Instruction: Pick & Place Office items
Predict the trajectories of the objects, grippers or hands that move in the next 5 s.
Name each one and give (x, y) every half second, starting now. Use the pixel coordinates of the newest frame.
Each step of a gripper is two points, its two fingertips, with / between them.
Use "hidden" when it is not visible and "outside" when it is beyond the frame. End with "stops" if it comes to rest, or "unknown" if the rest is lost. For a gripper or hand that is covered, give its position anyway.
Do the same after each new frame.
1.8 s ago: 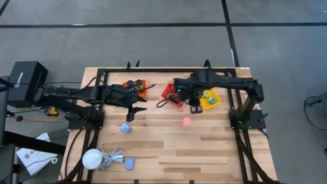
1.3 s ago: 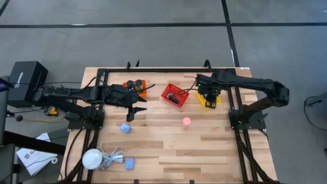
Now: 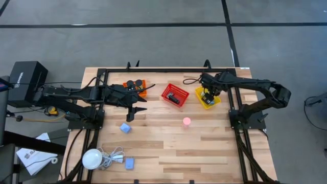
pink-lidded jar: (186, 122) (186, 122) (186, 122) (186, 122) (186, 122) (186, 121) hidden (171, 117) stops
robot's left gripper: (147, 102)/(147, 108) (147, 102)/(147, 108) (147, 102)/(147, 109) (147, 104)/(147, 111) (148, 106)/(149, 112) (149, 105)/(149, 112) (149, 105)/(149, 112) (149, 105)/(149, 112) (149, 105)/(149, 111) (149, 107)/(149, 113) (148, 109)/(149, 115)
robot's right gripper: (209, 97)/(214, 92) (205, 97)/(210, 91) (196, 110)/(199, 103) (190, 129)/(191, 121) (191, 132)/(193, 125) (188, 128)/(191, 122) (180, 124)/(183, 118) (170, 123)/(173, 116) stops

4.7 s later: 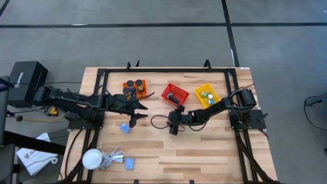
pink-lidded jar: (170, 117) (170, 117) (170, 117) (170, 117) (170, 117) (170, 117) (169, 115) (162, 108) (149, 98) (136, 88) (136, 89)
robot's left gripper: (148, 109)/(148, 115) (149, 111)/(150, 117) (161, 117)/(161, 124) (171, 110)/(171, 120) (172, 110)/(173, 120) (172, 112)/(173, 121) (172, 113)/(173, 119) (163, 100)/(165, 106) (140, 87)/(144, 92) (136, 84)/(141, 88) (135, 84)/(140, 88)
robot's right gripper: (166, 122)/(169, 116) (170, 124)/(172, 117) (182, 128)/(184, 120) (186, 132)/(188, 124) stops

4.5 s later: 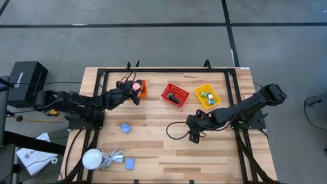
robot's left gripper: (136, 84)/(141, 88) (135, 84)/(140, 88) (136, 85)/(142, 90) (137, 85)/(143, 91) (147, 100)/(149, 109) (153, 121)/(152, 130) (128, 122)/(127, 131) (124, 122)/(120, 131) (123, 122)/(119, 131) (130, 123)/(125, 132) (127, 124)/(123, 132)

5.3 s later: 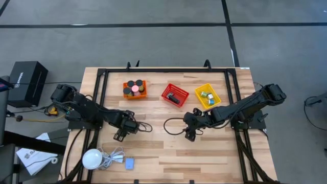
small blue charger: hidden (145, 131) (153, 129) (156, 129) (156, 131) (156, 132) (156, 132) (157, 131) (159, 132) (168, 131) hidden
robot's left gripper: (129, 125)/(126, 132) (146, 128)/(144, 135) (157, 127)/(155, 135) (159, 126)/(156, 133) (158, 128)/(156, 135) (159, 128)/(156, 136) (159, 128)/(157, 136) (160, 128)/(157, 136) (160, 127)/(157, 135) (161, 115)/(160, 124) (158, 106)/(156, 116)
robot's right gripper: (183, 130)/(185, 123) (179, 126)/(178, 118) (172, 138)/(169, 132) (162, 141)/(159, 135) (159, 136)/(154, 131) (157, 135)/(153, 130) (155, 134)/(153, 131) (155, 134)/(153, 131) (157, 134)/(155, 131) (165, 134)/(162, 131) (191, 118)/(190, 113)

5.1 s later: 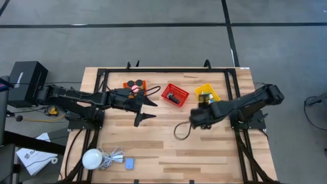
robot's left gripper: (158, 106)/(156, 116) (158, 106)/(157, 116) (158, 106)/(157, 116) (158, 106)/(157, 116) (158, 107)/(157, 116) (158, 112)/(156, 122) (152, 135)/(146, 145) (152, 150)/(146, 159) (143, 157)/(139, 165) (135, 161)/(129, 169) (132, 161)/(123, 165)
robot's right gripper: (198, 111)/(198, 107) (207, 97)/(208, 94) (206, 98)/(207, 95) (207, 100)/(209, 95) (204, 97)/(206, 91) (194, 110)/(196, 103) (179, 134)/(179, 127) (175, 141)/(175, 134) stops

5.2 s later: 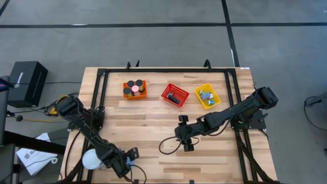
large blue charger: (130, 163) (131, 164) (131, 164) (131, 164) (135, 160) (146, 147) (157, 134) (162, 126) stops
robot's left gripper: (133, 158)/(125, 161) (135, 162)/(127, 164) (137, 161)/(128, 164) (138, 161)/(130, 163) (137, 161)/(130, 163) (145, 151)/(138, 154) (159, 129)/(155, 136) (162, 122)/(160, 130) stops
robot's right gripper: (176, 140)/(175, 133) (176, 140)/(175, 133) (176, 140)/(175, 133) (176, 140)/(175, 133) (176, 140)/(175, 133) (176, 140)/(175, 133) (178, 140)/(175, 133) (175, 136)/(172, 131) (171, 130)/(169, 126) (167, 128)/(164, 123) (164, 134)/(160, 128)

